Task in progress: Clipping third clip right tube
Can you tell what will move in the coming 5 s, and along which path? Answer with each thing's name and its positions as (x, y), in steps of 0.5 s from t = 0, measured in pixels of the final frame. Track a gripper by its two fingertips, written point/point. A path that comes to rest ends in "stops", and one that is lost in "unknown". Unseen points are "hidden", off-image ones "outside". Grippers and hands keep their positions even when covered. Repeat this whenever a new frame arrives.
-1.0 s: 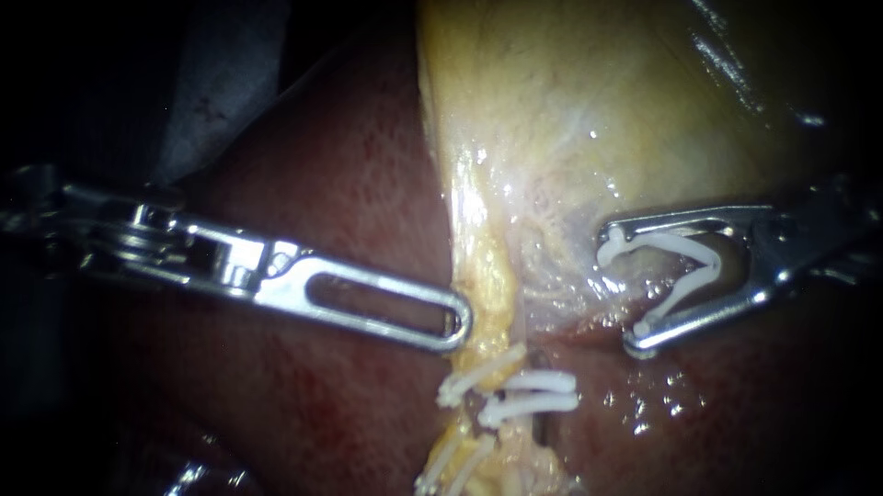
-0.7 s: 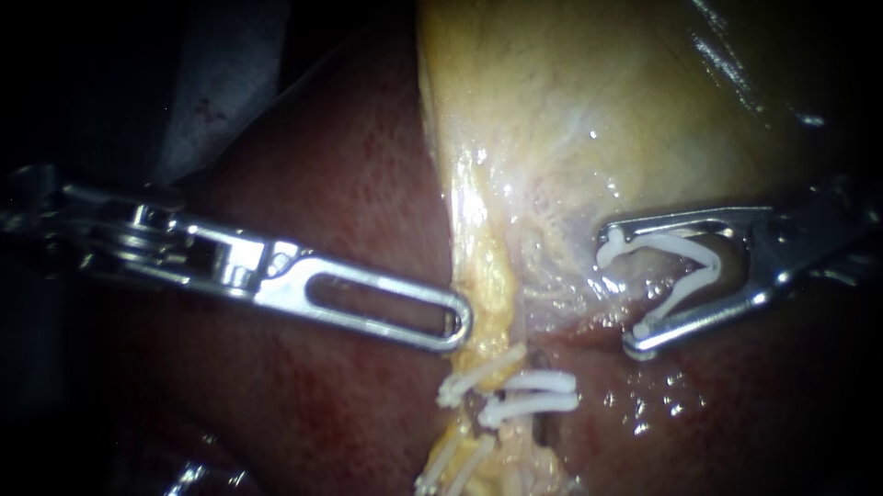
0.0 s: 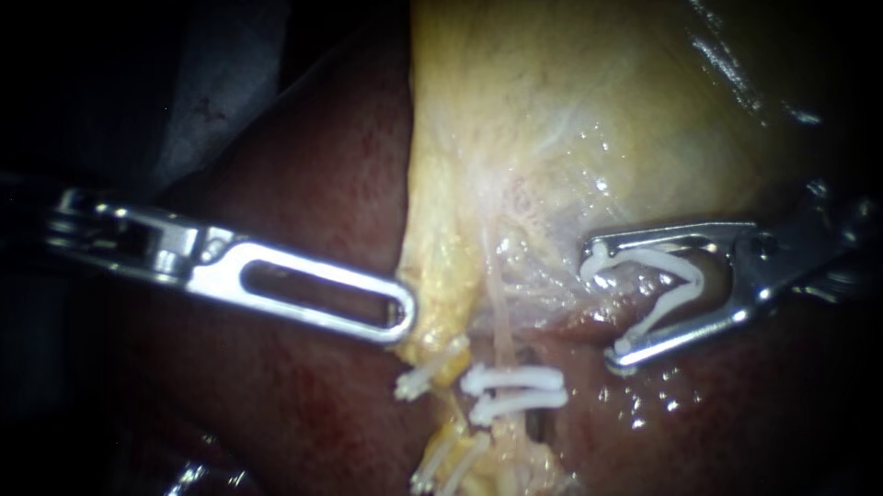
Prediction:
white surgical clip: (648, 292) (621, 314) (574, 340) (546, 340) (519, 340) (502, 338) (482, 349) (472, 344) (468, 340) (472, 325) (476, 314)
yellow gallbladder with tubes: (593, 158) (584, 163) (584, 163) (579, 163) (575, 164) (571, 164) (568, 165) (578, 161) stops
left gripper: (415, 316)/(413, 322) (367, 288)/(367, 293) (367, 289)/(367, 295) (369, 292)/(369, 297) (371, 294)/(371, 300) (371, 296)/(371, 301) (370, 296)/(370, 302) (362, 288)/(362, 293) stops
right gripper: (586, 247)/(610, 362) (560, 266)/(582, 386) (517, 298)/(535, 413) (492, 298)/(508, 407) (466, 299)/(480, 401) (454, 297)/(464, 394) (429, 306)/(438, 404) (424, 313)/(430, 401) (421, 313)/(421, 394) (422, 316)/(413, 364) (423, 312)/(418, 348)

